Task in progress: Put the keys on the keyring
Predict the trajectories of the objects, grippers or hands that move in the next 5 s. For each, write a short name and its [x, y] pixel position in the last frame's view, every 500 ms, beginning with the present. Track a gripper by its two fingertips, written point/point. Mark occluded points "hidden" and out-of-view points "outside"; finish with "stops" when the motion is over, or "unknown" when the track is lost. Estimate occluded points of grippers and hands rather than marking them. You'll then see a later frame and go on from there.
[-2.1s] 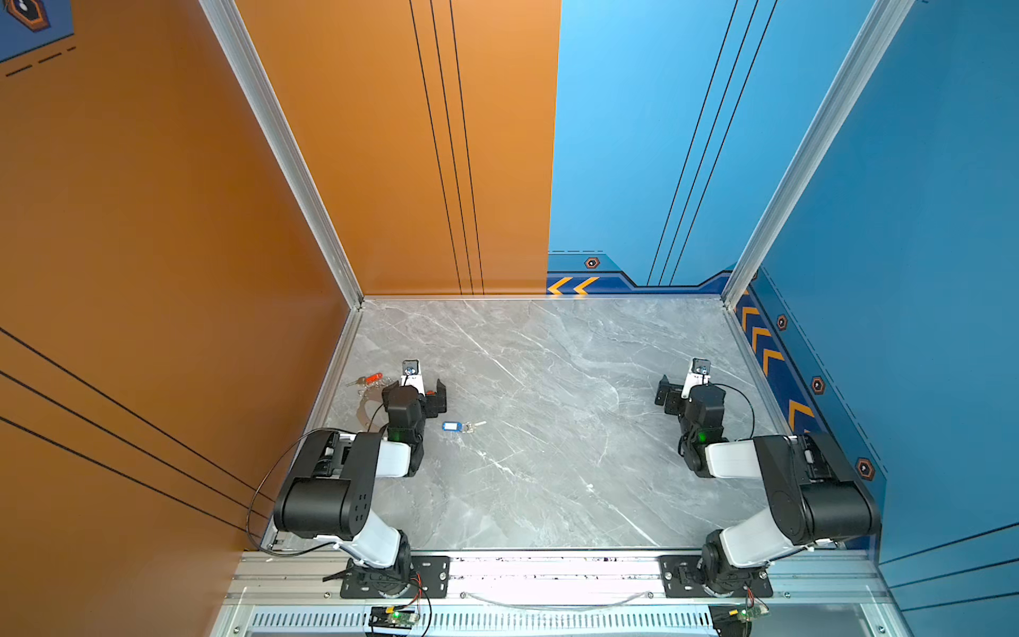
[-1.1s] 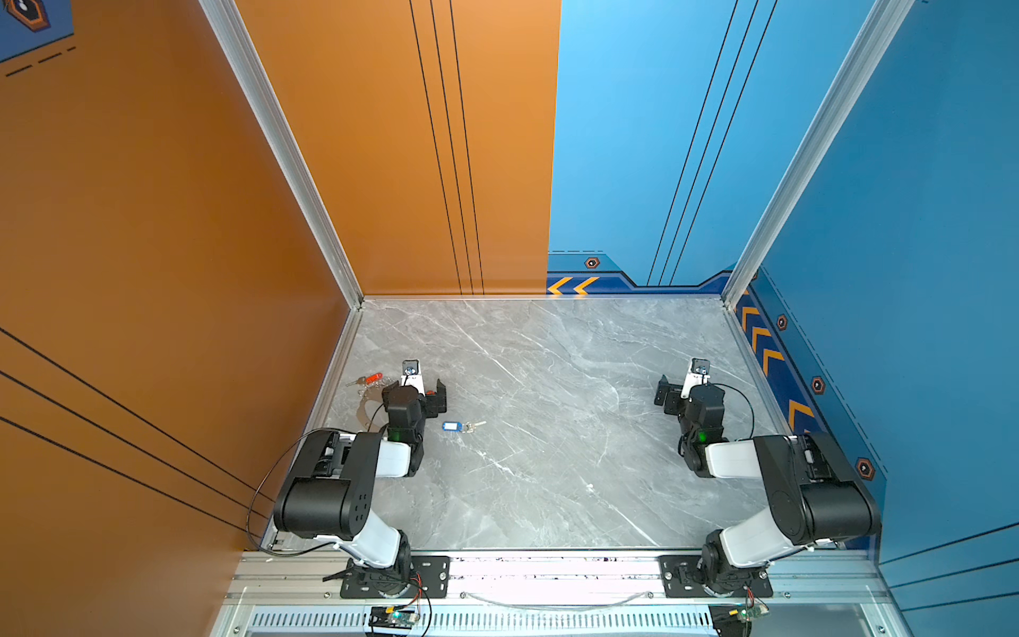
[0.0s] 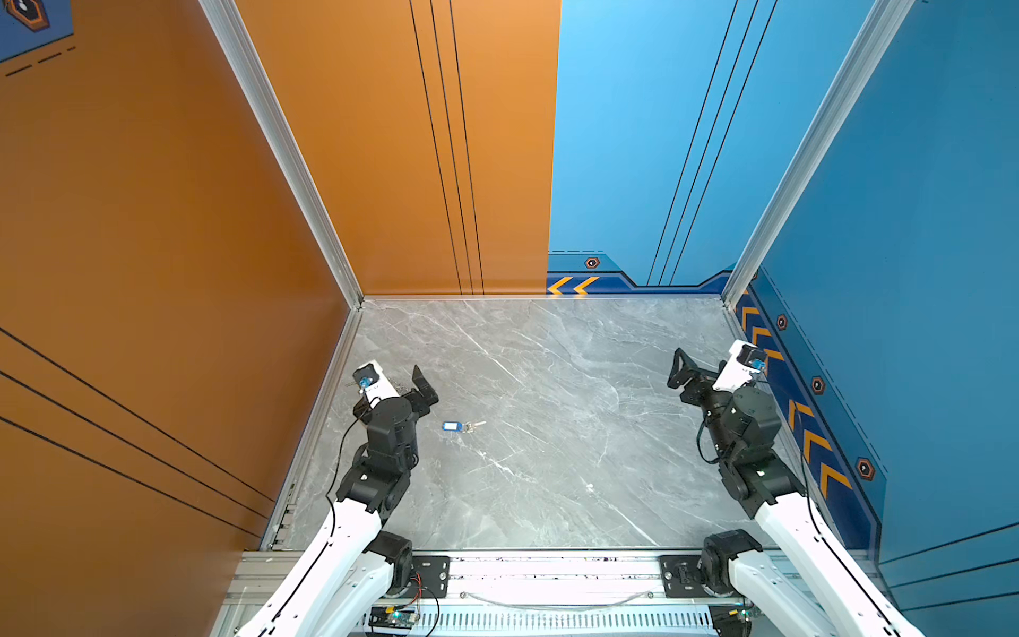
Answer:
robot's left gripper: [376, 388]/[417, 368] [381, 413]/[418, 391] [389, 400]/[419, 383] [405, 402]/[429, 389] [434, 398]/[457, 388] [415, 411]/[443, 397] [414, 425]/[433, 413] [420, 432]/[440, 420] [423, 421]/[438, 413] [419, 427]/[426, 423] [429, 430]/[437, 426]
robot's right gripper: [679, 351]/[719, 363] [660, 387]/[690, 404] [641, 397]/[672, 411] [636, 401]/[667, 415] [632, 401]/[663, 414] stops

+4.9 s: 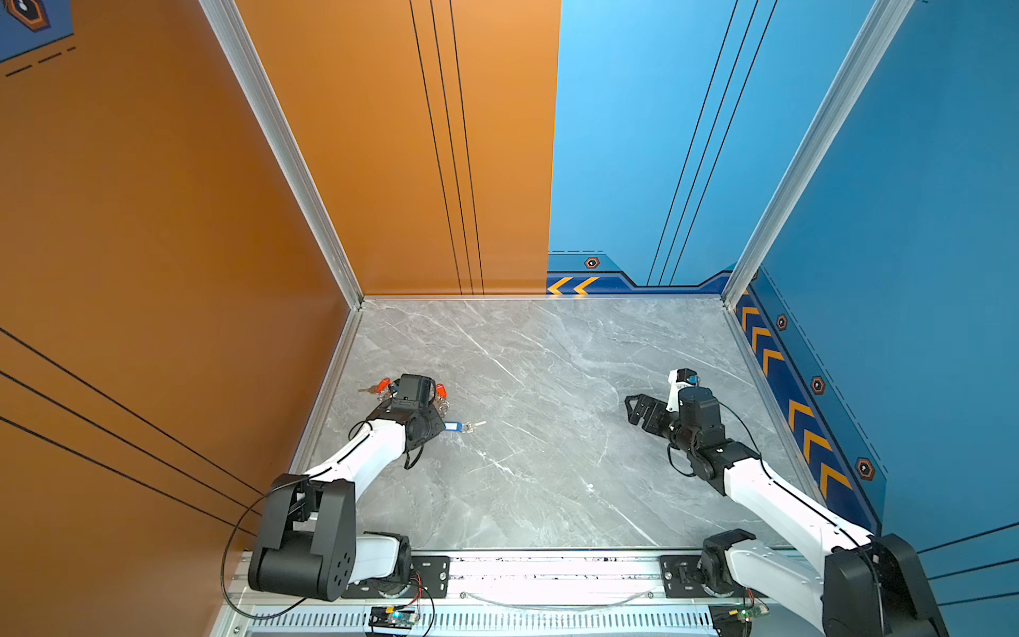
large metal keyring with red tags: [403, 406] [403, 406] [403, 406] [403, 406] [403, 406] [408, 415] [437, 416] [488, 401] [535, 426] [556, 468] [552, 486]
key with blue tag: [457, 427] [457, 427] [457, 427] [459, 427] [459, 427] [460, 426] [470, 421] [481, 417] hidden hidden [519, 417]
robot's left gripper: [423, 430]/[430, 426] [432, 420]/[443, 417] [432, 420]/[443, 418] [436, 416]/[445, 414] [439, 412]/[448, 411] [444, 411]/[446, 411] [450, 388]/[450, 388] [481, 336]/[481, 336] [547, 402]/[547, 402] [553, 449]/[553, 450] [554, 451]/[554, 452]
robot's right gripper: [627, 400]/[659, 411] [626, 400]/[658, 412] [626, 400]/[658, 412] [626, 400]/[658, 411] [625, 400]/[658, 412] [625, 399]/[658, 410] [620, 401]/[651, 411] [590, 388]/[619, 376] [591, 416]/[612, 388] [574, 447]/[583, 424] [566, 454]/[569, 442]

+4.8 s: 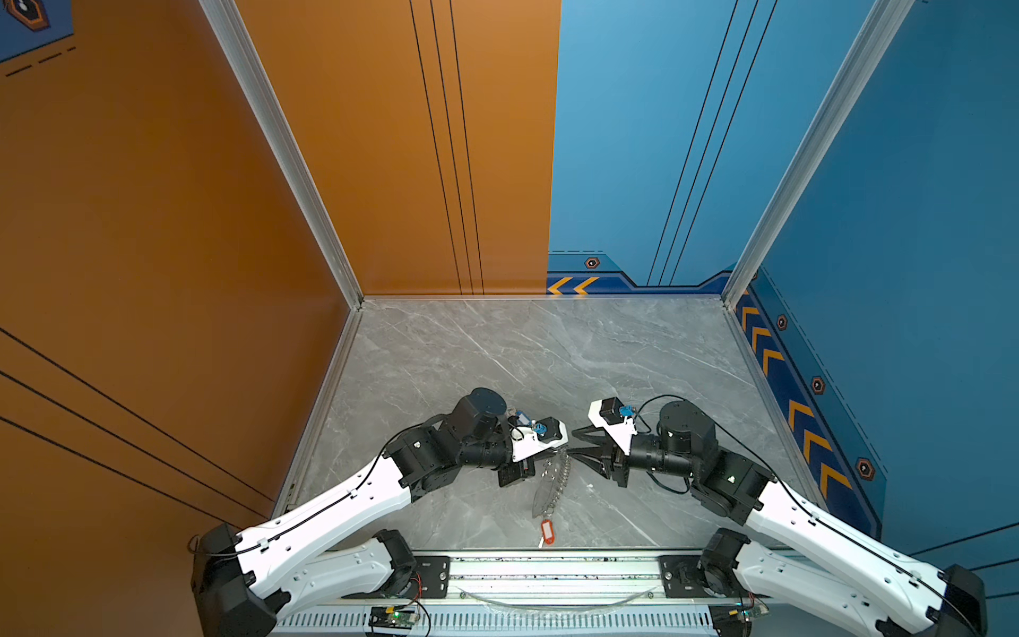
robot's right gripper: [568, 451]/[573, 435] [563, 456]/[565, 447] [561, 458]/[561, 457] [561, 455]/[561, 454] [561, 449]/[561, 448] [561, 446]/[561, 445] [561, 447]/[561, 446] [563, 450]/[563, 449] [563, 449]/[564, 448] [573, 442]/[576, 427] [564, 448]/[565, 438]

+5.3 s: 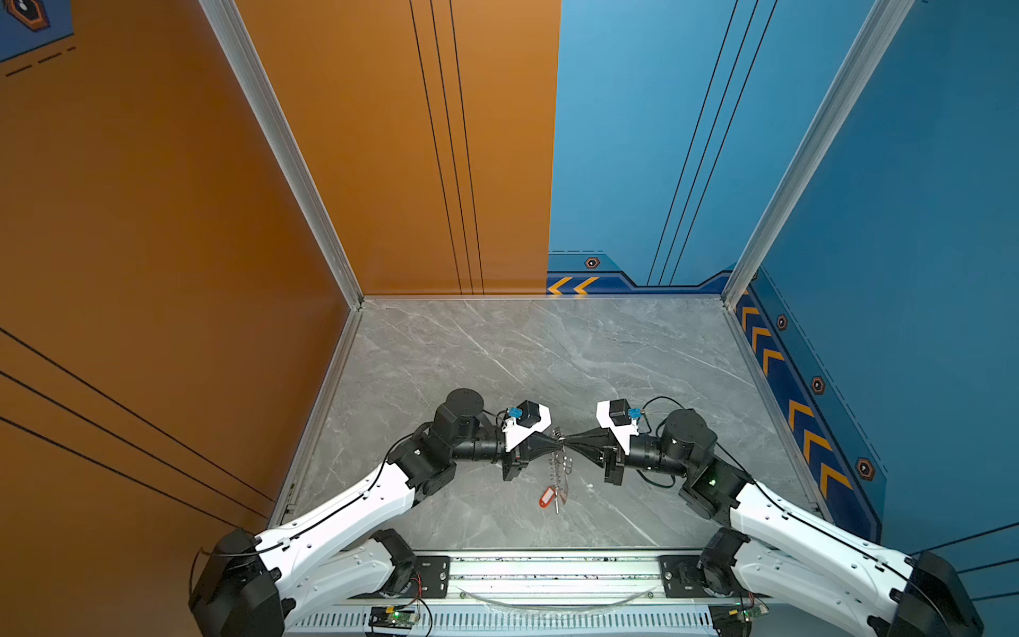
large metal keyring with red tags: [560, 471] [559, 479] [556, 481] [556, 481] [554, 481] [550, 482] [547, 484] [525, 462] [495, 432] [470, 411] [452, 408]
robot's left gripper: [561, 446]/[561, 447] [556, 444]/[557, 453] [555, 447]/[556, 452] [557, 453]/[557, 454] [554, 451]/[554, 452] [549, 452]/[549, 453] [542, 461]/[542, 462] [534, 445]/[534, 445] [497, 403]/[498, 403] [443, 389]/[444, 389] [429, 390]/[430, 390]
robot's right gripper: [564, 442]/[564, 442] [561, 447]/[561, 446] [561, 451]/[561, 451] [561, 450]/[562, 449] [573, 449]/[578, 432] [569, 437]/[580, 415] [563, 440]/[580, 412] [557, 429]/[575, 405] [537, 397]/[556, 387] [512, 410]/[527, 399] [509, 418]/[522, 405]

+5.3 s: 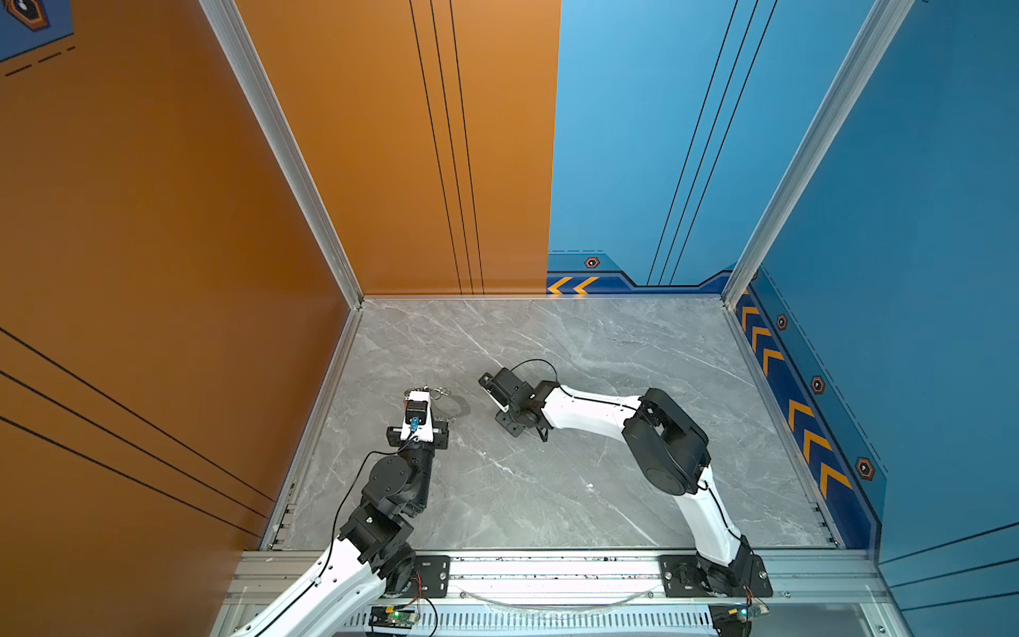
robot's right gripper: [508, 417]/[519, 405] [514, 412]/[516, 409] [516, 409]/[517, 408] [530, 426]/[530, 426] [539, 437]/[540, 437] [531, 434]/[541, 427] [529, 433]/[539, 426] [529, 435]/[539, 428] [535, 431]/[539, 427] stops

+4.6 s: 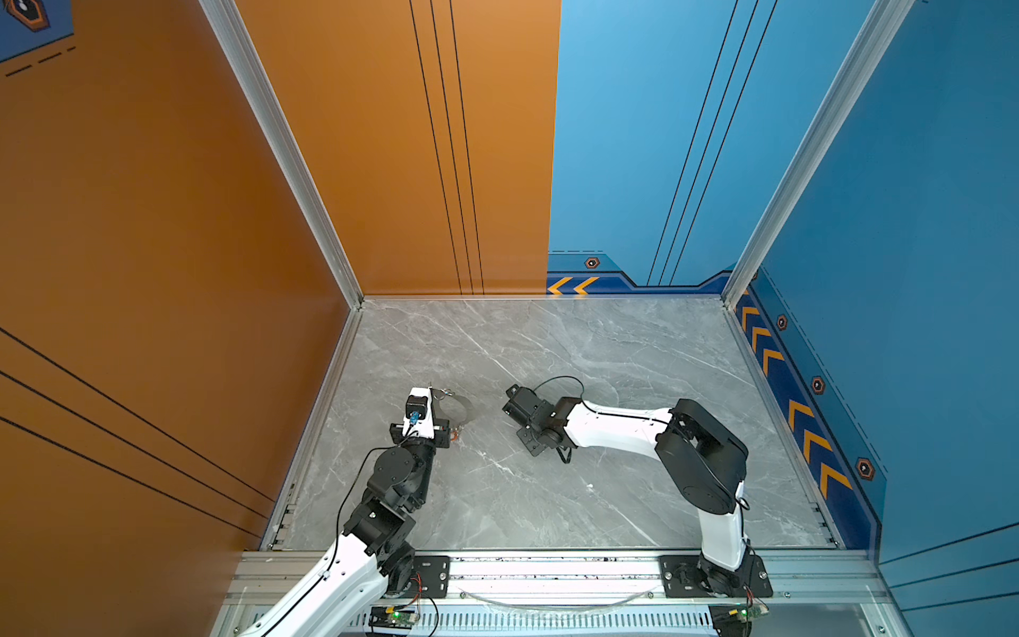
large metal keyring with red tags: [447, 409] [460, 413] [494, 422] [535, 463] [546, 478] [548, 484] stops
key with blue tag: hidden hidden [557, 425] [567, 425] [565, 436] [560, 454] [559, 460] [560, 463] stops
robot's left gripper: [431, 390]/[431, 390] [433, 390]/[433, 390] [483, 400]/[483, 400] [529, 437]/[529, 437] [547, 458]/[547, 459] [548, 461]/[548, 462] stops
robot's right gripper: [537, 430]/[539, 429] [542, 428]/[543, 428] [553, 413]/[553, 413] [563, 416]/[563, 416] [565, 430]/[565, 430] [560, 445]/[560, 445] [560, 451]/[560, 450] [561, 455]/[561, 455] stops

